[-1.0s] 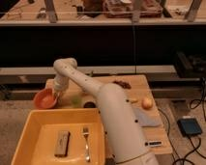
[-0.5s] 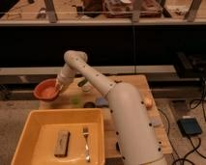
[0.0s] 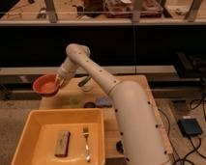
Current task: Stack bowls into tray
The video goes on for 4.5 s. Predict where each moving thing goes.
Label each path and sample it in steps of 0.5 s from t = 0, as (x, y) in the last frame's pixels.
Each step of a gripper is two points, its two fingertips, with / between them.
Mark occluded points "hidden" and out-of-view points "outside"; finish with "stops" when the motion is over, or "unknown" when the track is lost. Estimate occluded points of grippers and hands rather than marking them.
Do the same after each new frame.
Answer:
red plastic bowl: (46, 85) (43, 81) (37, 96) (34, 105) (35, 114) (40, 128) (45, 132) (44, 130) (46, 133) (46, 134)
robot's right gripper: (58, 86)/(57, 86) (58, 81)/(56, 81) (55, 95)/(53, 95) (49, 105)/(47, 105) (49, 110)/(48, 110) (54, 124)/(52, 125) (58, 130)/(56, 130) (64, 130)/(49, 129) (67, 130)/(43, 129) (67, 130)/(43, 129)

